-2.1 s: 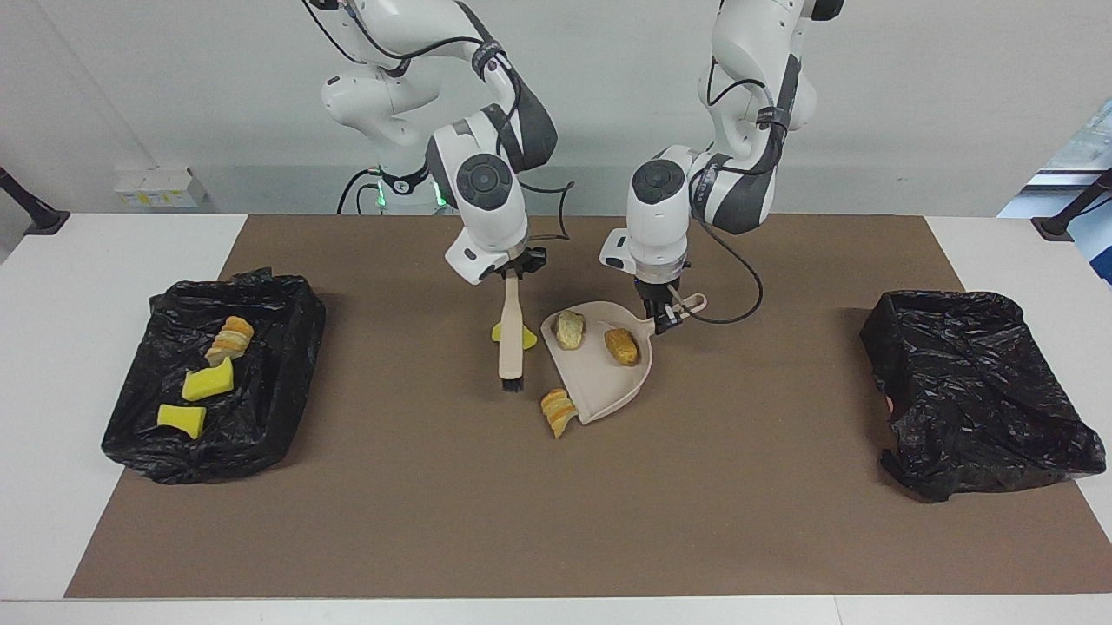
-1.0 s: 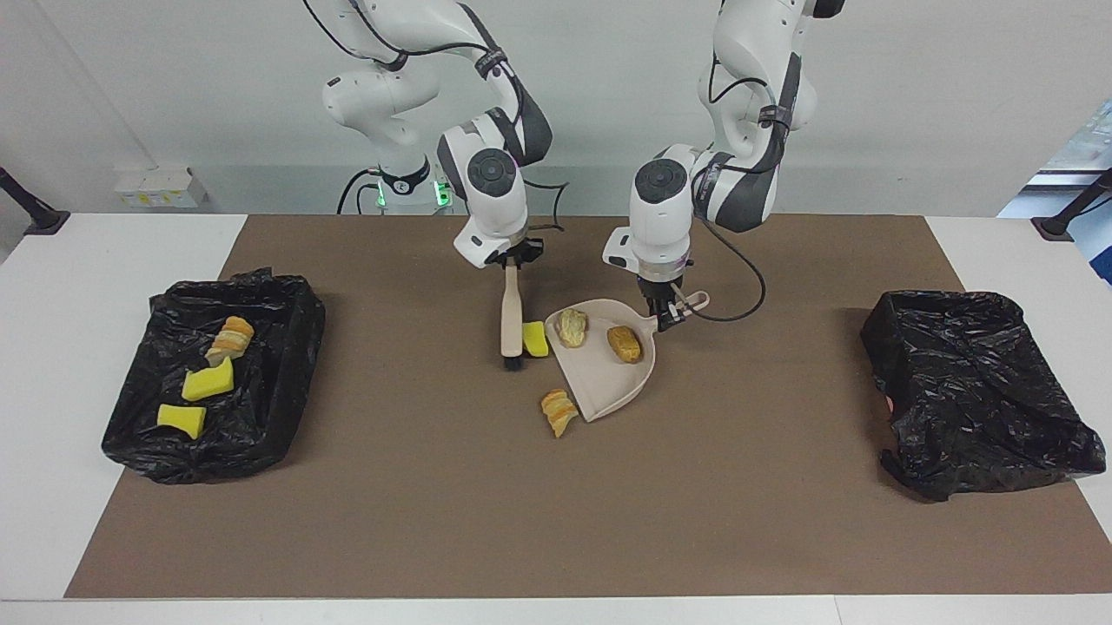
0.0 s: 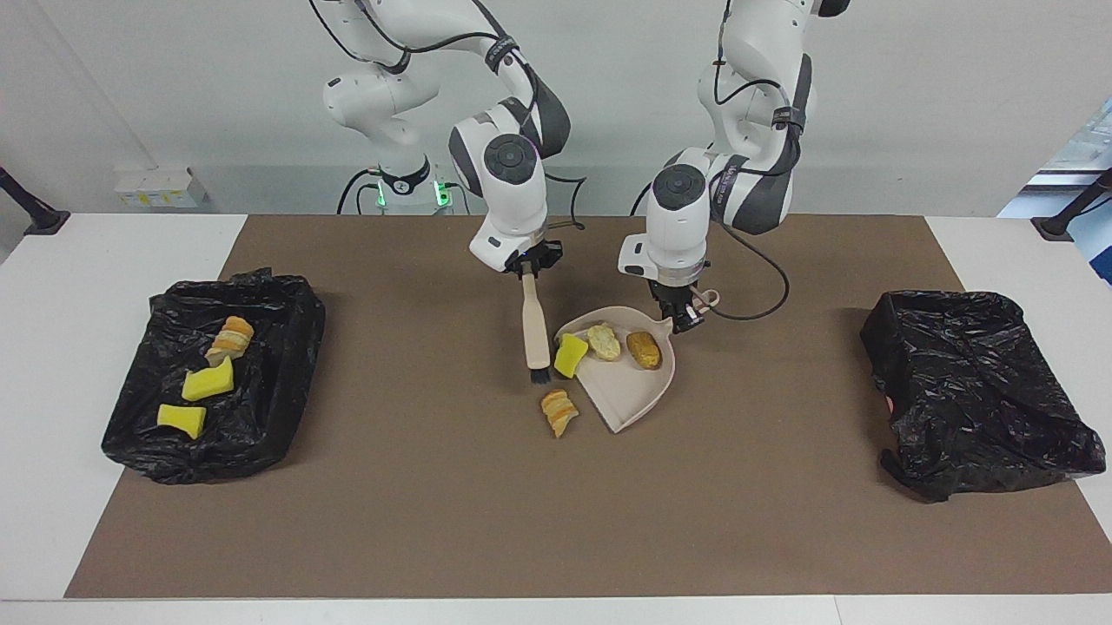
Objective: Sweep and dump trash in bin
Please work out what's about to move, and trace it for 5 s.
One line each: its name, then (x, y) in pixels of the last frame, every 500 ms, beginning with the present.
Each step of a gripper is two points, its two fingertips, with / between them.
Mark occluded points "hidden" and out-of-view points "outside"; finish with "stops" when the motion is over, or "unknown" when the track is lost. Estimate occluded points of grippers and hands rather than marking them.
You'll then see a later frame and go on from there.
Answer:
beige hand brush: (533, 325) (512, 377) (558, 370) (583, 344) (554, 323) (559, 291) (585, 271) stops
beige dustpan: (624, 361) (625, 363) (625, 363) (629, 363) (651, 361) (711, 363) (841, 347) (964, 334) (1029, 340) (1057, 343) (1076, 321)
yellow and green sponge: (570, 354) (573, 356) (581, 350) (605, 331) (612, 335) (667, 333) (796, 316) (910, 304) (966, 315) (953, 340) (942, 348)
striped croissant piece: (558, 411) (559, 411) (581, 395) (620, 370) (633, 372) (690, 373) (822, 356) (947, 344) (1010, 353) (996, 376) (981, 388)
pale bread piece: (603, 340) (606, 342) (610, 340) (625, 335) (637, 333) (695, 333) (824, 316) (939, 304) (994, 309) (972, 321) (969, 331)
brown bread roll: (643, 349) (646, 351) (647, 351) (651, 351) (671, 354) (732, 358) (864, 340) (989, 321) (1051, 325) (1020, 347) (1008, 368)
robot's left gripper: (668, 321)/(677, 332) (670, 322)/(679, 332) (670, 322)/(679, 332) (673, 322)/(682, 333) (699, 331)/(705, 344) (764, 334)/(771, 347) (899, 314)/(910, 327) (1032, 285)/(1048, 297) (1110, 284)/outside outside outside
robot's right gripper: (522, 276)/(535, 275) (486, 327)/(499, 324) (531, 321)/(543, 317) (555, 301)/(567, 296) (527, 274)/(539, 269) (543, 237)/(555, 235) (574, 228)/(586, 228) (569, 234)/(592, 234) (549, 221)/(593, 220) (493, 213)/(544, 205) (401, 232)/(456, 217)

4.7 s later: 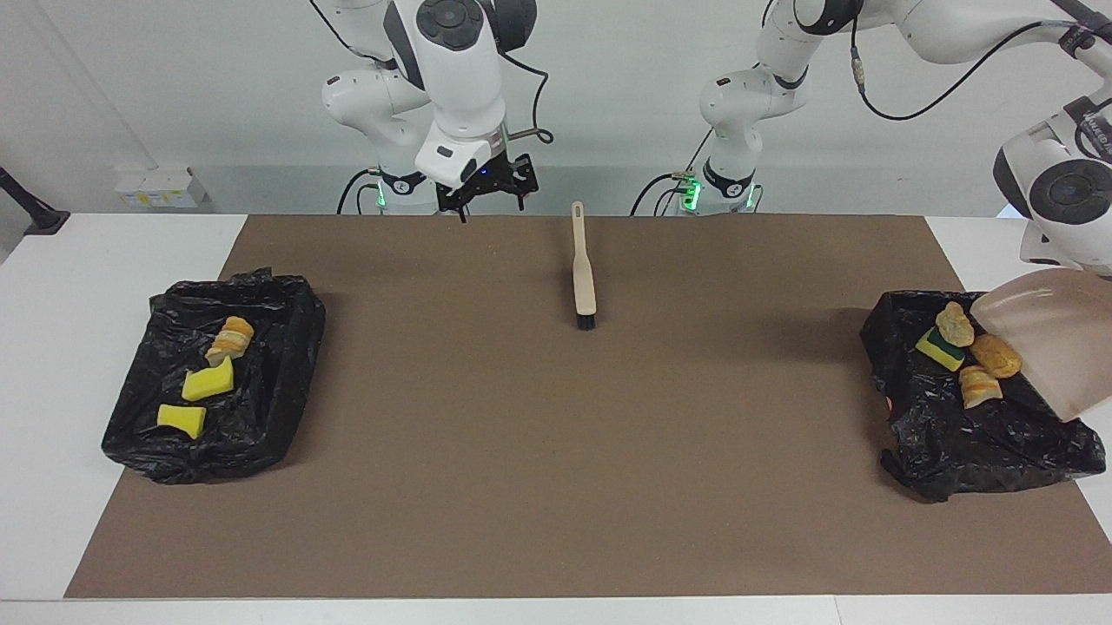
beige dustpan: (1063, 342) (1077, 313) (995, 329) (918, 370) (804, 418) (717, 428) (651, 421) (627, 419) (614, 429) (601, 430) (595, 429)
pale bread piece: (954, 325) (975, 333) hidden hidden (975, 333) stops
brown bread roll: (996, 356) (1013, 373) hidden (1013, 373) stops
robot's left gripper: outside outside (1069, 266)/(1086, 280) (970, 309)/(988, 321) (821, 356)/(839, 364) (714, 361)/(732, 364) (646, 356)/(663, 358) (619, 358)/(637, 359) (605, 371)/(622, 372) (591, 373)/(607, 374) (585, 372)/(611, 374)
robot's right gripper: (466, 219)/(518, 208) (364, 238)/(421, 223) (289, 242)/(349, 232) (233, 239)/(295, 233) (250, 224)/(312, 225) stops

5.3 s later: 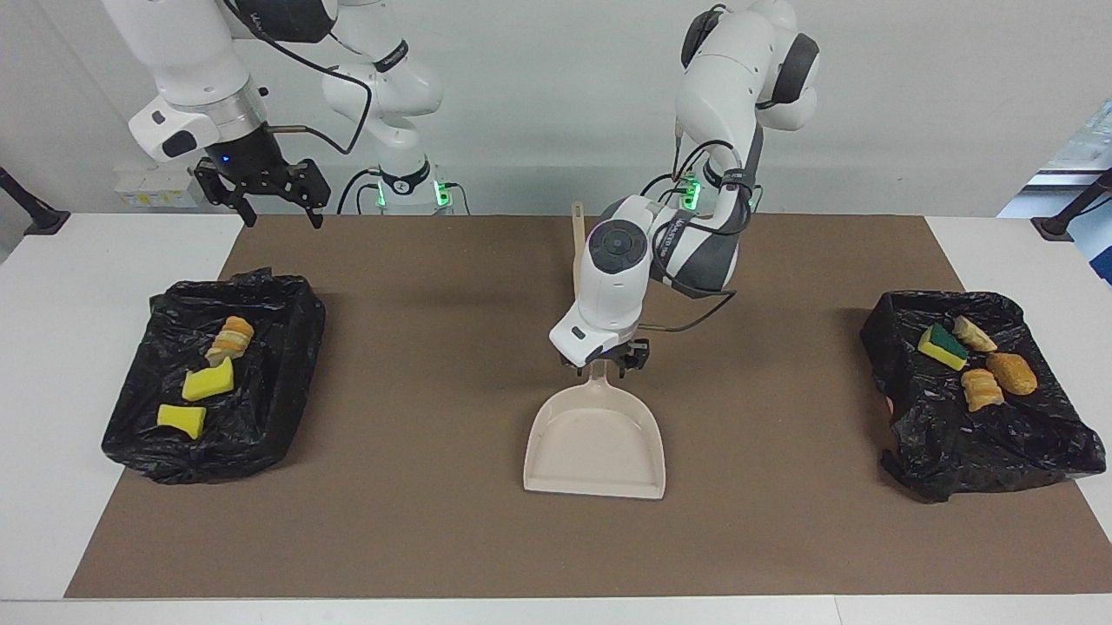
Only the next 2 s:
robot's left gripper: (583, 372)/(621, 374) (639, 356)/(692, 353) (758, 308)/(818, 307) (859, 260)/(921, 259) (872, 223)/(936, 224)

